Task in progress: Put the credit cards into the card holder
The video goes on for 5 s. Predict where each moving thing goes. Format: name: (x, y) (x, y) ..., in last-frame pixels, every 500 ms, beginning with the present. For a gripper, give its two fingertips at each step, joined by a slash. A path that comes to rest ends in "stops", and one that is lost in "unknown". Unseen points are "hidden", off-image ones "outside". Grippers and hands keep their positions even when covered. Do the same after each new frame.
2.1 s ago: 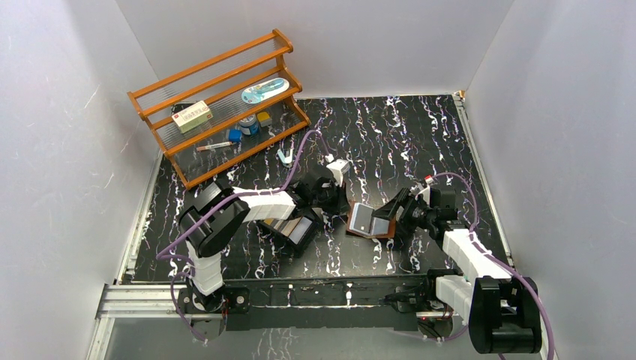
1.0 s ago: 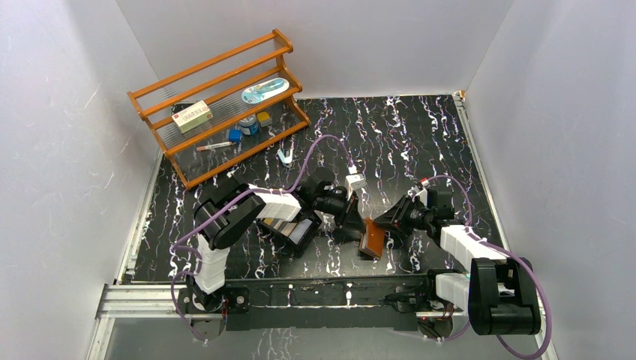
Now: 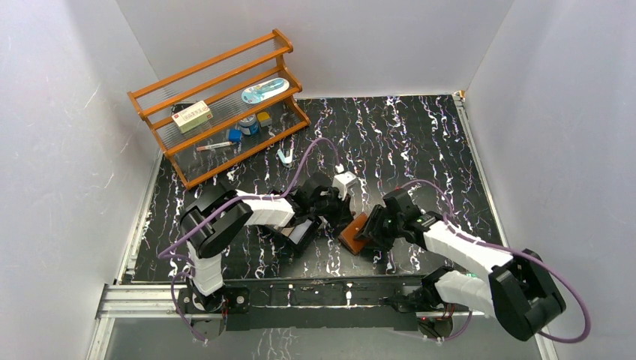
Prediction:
brown leather card holder: (356, 234) (352, 220) (358, 221) (359, 223) (359, 223) (358, 224) (357, 224) (356, 222) stops
robot's left gripper: (353, 220)/(353, 220) (344, 213)/(345, 213) (348, 219)/(348, 220) (356, 220)/(356, 222) (353, 222)/(353, 225) (349, 202)/(350, 203) (347, 219)/(347, 219) (347, 219)/(347, 219) (347, 219)/(348, 219) stops
robot's right gripper: (356, 237)/(367, 245) (354, 220)/(366, 224) (360, 218)/(370, 219) (357, 211)/(366, 213) (356, 219)/(362, 221) (354, 221)/(362, 222) (354, 221)/(361, 221) (343, 223)/(349, 219) (341, 238)/(346, 232) (346, 233)/(346, 233) (349, 221)/(349, 221)

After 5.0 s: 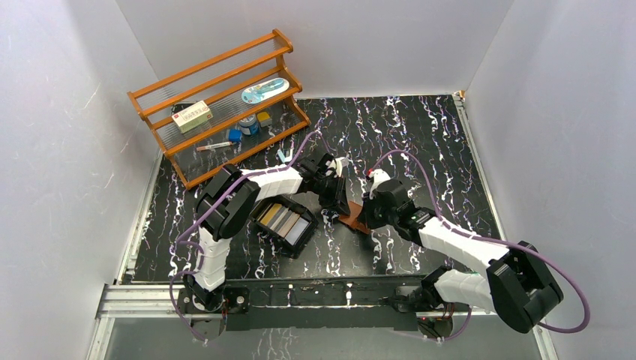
robot's left gripper: (348, 213)/(349, 213) (348, 213)/(350, 213) (348, 209)/(351, 209) (335, 198)/(341, 198) (337, 204)/(343, 204) stops

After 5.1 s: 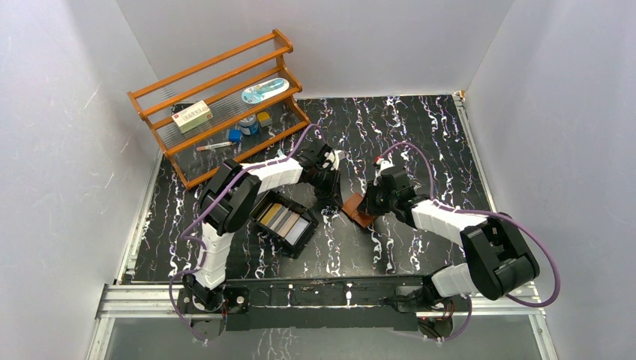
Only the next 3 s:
robot's left gripper: (341, 205)/(341, 205) (337, 201)/(337, 201) (335, 198)/(335, 198) (327, 184)/(333, 184) (291, 139)/(317, 142) (255, 156)/(283, 159) (258, 162)/(285, 164)
robot's right gripper: (360, 208)/(360, 208) (357, 207)/(357, 207) (354, 206)/(354, 206) (357, 196)/(367, 197) (359, 155)/(387, 156) (377, 163)/(404, 166) (374, 164)/(401, 168)

